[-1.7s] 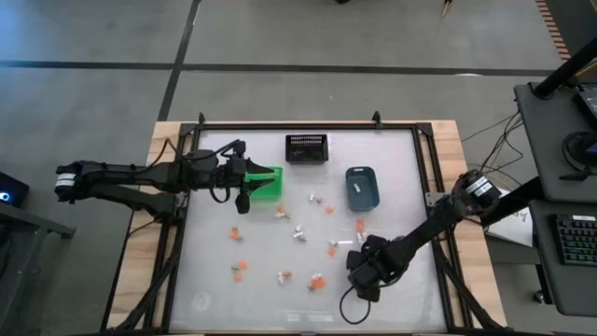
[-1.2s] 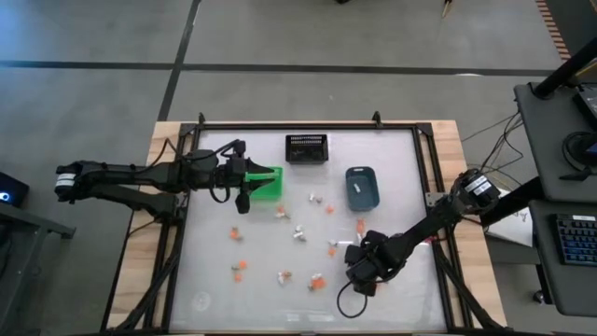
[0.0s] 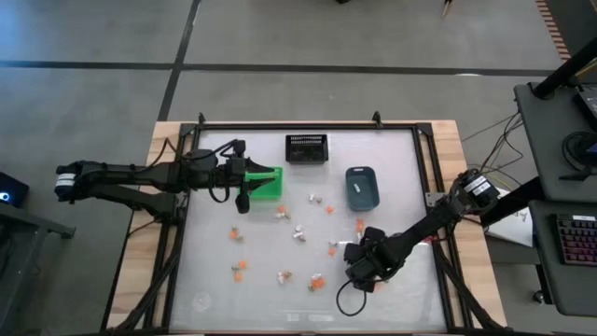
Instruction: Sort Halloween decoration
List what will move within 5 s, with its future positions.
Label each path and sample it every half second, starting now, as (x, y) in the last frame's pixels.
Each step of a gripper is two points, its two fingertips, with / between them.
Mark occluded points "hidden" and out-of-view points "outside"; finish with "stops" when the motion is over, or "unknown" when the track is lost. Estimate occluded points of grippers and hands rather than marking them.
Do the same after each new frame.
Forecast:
robot's left gripper: (274, 171)/(275, 178) (274, 171)/(275, 178) (274, 171)/(275, 177) (274, 170)/(275, 177) (274, 170)/(275, 177) (274, 170)/(275, 177) (274, 170)/(275, 177) (275, 171)/(275, 177) (293, 180)/(293, 187) (299, 204)/(298, 208) (299, 215)/(299, 218)
robot's right gripper: (359, 265)/(362, 254) (359, 271)/(360, 259) (359, 271)/(360, 260) (358, 271)/(359, 260) (358, 270)/(358, 262) (358, 268)/(358, 264) (357, 267)/(357, 264) (356, 264)/(356, 260) (359, 253)/(359, 251) (353, 259)/(353, 257) (360, 266)/(360, 266)

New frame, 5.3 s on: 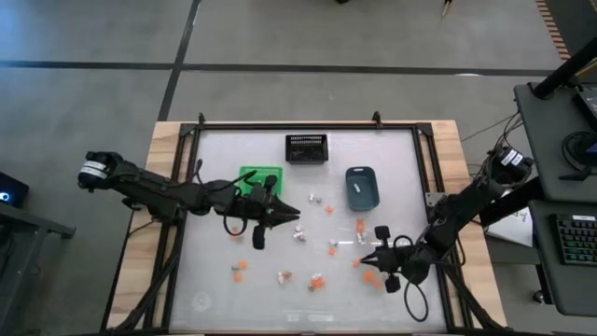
robot's left gripper: (300, 213)/(300, 216) (300, 202)/(300, 204) stops
robot's right gripper: (361, 262)/(361, 262) (356, 262)/(356, 262) (353, 267)/(353, 263) (354, 272)/(353, 258) (356, 271)/(356, 257) (354, 270)/(355, 258) (354, 267)/(354, 261) (354, 266)/(354, 263) (352, 267)/(352, 264) (352, 265)/(352, 264) (354, 269)/(354, 269)

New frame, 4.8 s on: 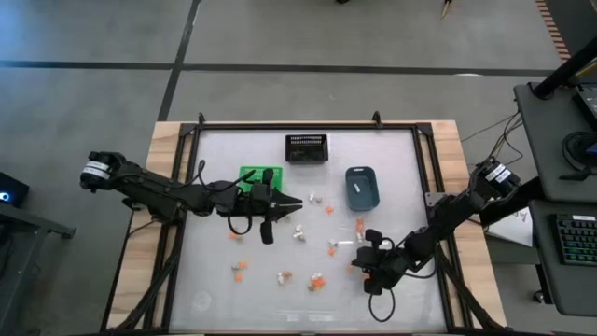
robot's left gripper: (302, 203)/(302, 206) (305, 215)/(305, 218) (296, 214)/(296, 217) (278, 212)/(277, 215) (268, 208)/(268, 211) stops

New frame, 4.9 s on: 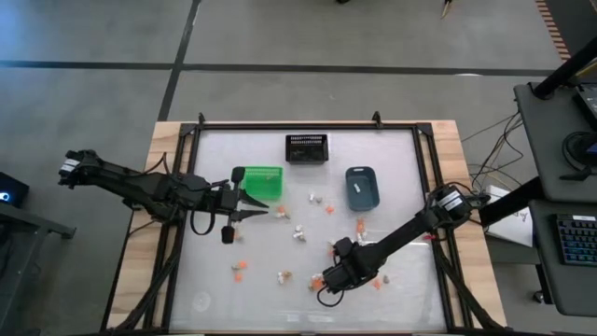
robot's left gripper: (269, 208)/(268, 211) (269, 208)/(268, 211) (267, 209)/(267, 212) (257, 202)/(257, 205) (248, 187)/(248, 190) (248, 180)/(249, 183) (253, 184)/(253, 186) (260, 193)/(260, 196) (248, 224)/(248, 226) (243, 233)/(244, 242) (241, 233)/(241, 242)
robot's right gripper: (350, 266)/(350, 266) (344, 255)/(344, 255) (340, 244)/(340, 244) (321, 212)/(321, 212) (311, 150)/(311, 150) (317, 142)/(317, 142) (312, 146)/(317, 142) (309, 170)/(311, 165) (314, 187)/(315, 181) stops

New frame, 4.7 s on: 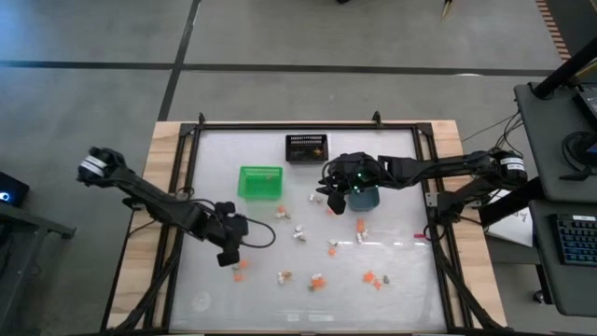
robot's left gripper: (242, 233)/(242, 242) (240, 233)/(241, 242) (239, 234)/(240, 241) (240, 237)/(240, 239) (241, 235)/(241, 238) (248, 227)/(248, 229) (257, 188)/(258, 190) (252, 180)/(253, 182) (251, 177)/(252, 179) (250, 175)/(252, 179) (254, 172)/(257, 177)

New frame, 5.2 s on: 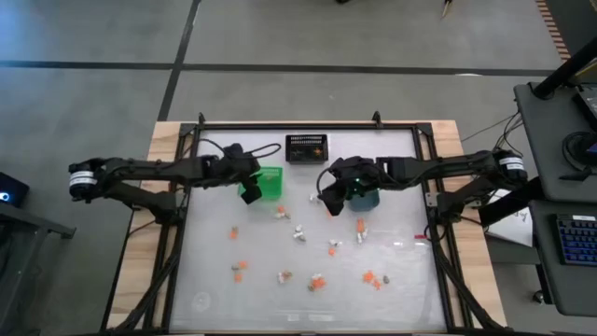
robot's left gripper: (260, 168)/(262, 173) (277, 175)/(276, 182) stops
robot's right gripper: (319, 198)/(322, 194) (328, 211)/(333, 208) (340, 235)/(345, 231) (350, 243)/(354, 239) (354, 242)/(359, 239) (358, 244)/(363, 240) (354, 240)/(358, 237) (352, 241)/(356, 238) (351, 242)/(354, 239) (352, 240)/(352, 240) (339, 220)/(339, 219)

